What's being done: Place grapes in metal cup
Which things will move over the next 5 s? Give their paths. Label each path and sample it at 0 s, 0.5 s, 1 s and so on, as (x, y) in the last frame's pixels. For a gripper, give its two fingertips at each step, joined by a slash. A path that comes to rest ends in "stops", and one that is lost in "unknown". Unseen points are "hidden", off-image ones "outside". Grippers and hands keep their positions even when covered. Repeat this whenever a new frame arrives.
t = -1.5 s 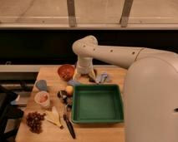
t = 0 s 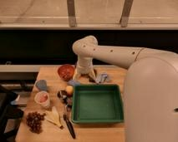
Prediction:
robot's right gripper: (77, 80)/(95, 79) (77, 80)/(95, 79) (67, 84)/(85, 81) (44, 94)/(64, 85) (42, 95)/(61, 86) (36, 106)/(56, 95) (25, 118)/(47, 105) (26, 118)/(48, 105) (24, 123)/(45, 110) (23, 125)/(44, 113) (26, 123)/(42, 114)

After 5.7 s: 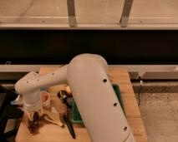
bunch of red grapes: (34, 123) (36, 119) (42, 112) (53, 100) (60, 93) (62, 91) (62, 91) (61, 92) (61, 92) (63, 91) (65, 91)
white cup: (43, 100) (43, 100) (44, 100) (46, 100) stops
robot's right gripper: (36, 117)/(38, 117) (37, 115)/(38, 114) (41, 110)/(42, 109) (54, 98)/(56, 97) (60, 89)/(62, 88) (64, 85)/(65, 84) (64, 88)/(65, 87) (59, 88)/(66, 86) (54, 90)/(69, 86) (54, 89)/(69, 85) (62, 85)/(78, 81)

